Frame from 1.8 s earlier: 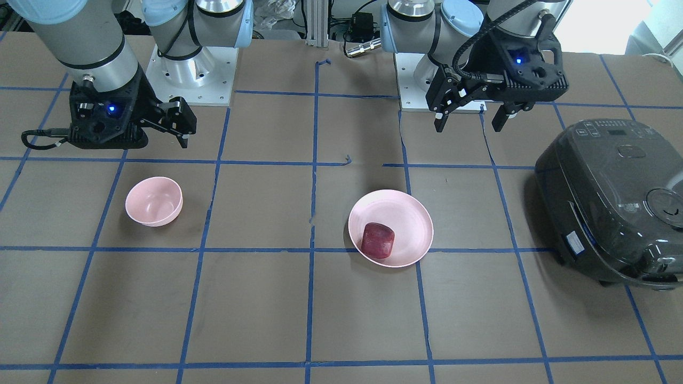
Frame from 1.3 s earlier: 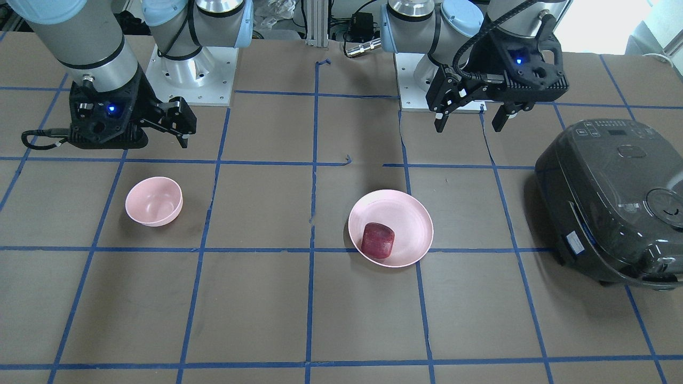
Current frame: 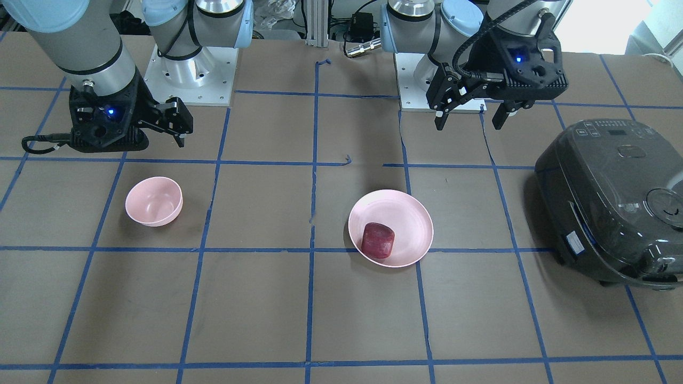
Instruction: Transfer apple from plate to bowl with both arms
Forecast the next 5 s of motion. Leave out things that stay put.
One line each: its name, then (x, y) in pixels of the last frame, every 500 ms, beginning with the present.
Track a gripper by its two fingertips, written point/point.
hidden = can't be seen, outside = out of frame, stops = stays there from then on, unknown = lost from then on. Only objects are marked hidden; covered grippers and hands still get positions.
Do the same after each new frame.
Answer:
dark red apple: (377, 240) (377, 240) (377, 240) (377, 240) (377, 240) (377, 240) (377, 240) hidden hidden (407, 243) (395, 238)
small pink bowl: (154, 201) (154, 201) (154, 201) (154, 201) (154, 201) (154, 201) (154, 200) (156, 197) (180, 194) (231, 192) (245, 193)
robot's left gripper: (493, 126)/(441, 128) (495, 126)/(442, 128) (492, 125)/(440, 126) (464, 170)/(413, 171) (430, 214)/(385, 216) (407, 230)/(367, 231) (397, 239)/(360, 238) (394, 242)/(358, 239) (397, 245)/(365, 241) (419, 242)/(385, 238) (433, 239)/(398, 236)
robot's right gripper: (180, 142)/(127, 145) (180, 143)/(127, 145) (179, 144)/(126, 147) (152, 159)/(100, 159) (128, 193)/(80, 196) (138, 197)/(96, 205) (151, 197)/(115, 205) (144, 201)/(131, 204) (149, 199)/(147, 199) (206, 196)/(204, 197) (236, 190)/(234, 190)

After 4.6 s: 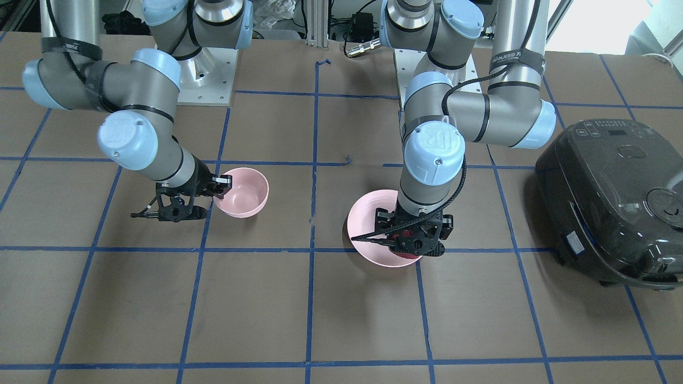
dark red apple: (407, 243) (392, 237) (378, 230) (356, 220) (309, 199) (272, 184) (262, 188) (253, 192) (255, 195) (257, 198) (258, 200)
small pink bowl: (241, 192) (246, 193) (251, 194) (255, 194) stops
robot's left gripper: (424, 242)/(389, 239) (435, 240)/(399, 237) (413, 237)/(377, 234) (377, 219)/(340, 218) (329, 201)/(293, 202) (286, 178)/(252, 181) (268, 182)/(234, 185) (270, 189)/(238, 192) (270, 191)/(236, 194) (276, 189)/(235, 192) (303, 193)/(259, 195)
robot's right gripper: (219, 194)/(217, 195) (236, 190)/(234, 190) (240, 190)/(231, 190) (234, 190)/(197, 189) (157, 188)/(107, 180) (109, 179)/(55, 167) (105, 178)/(51, 165) stops

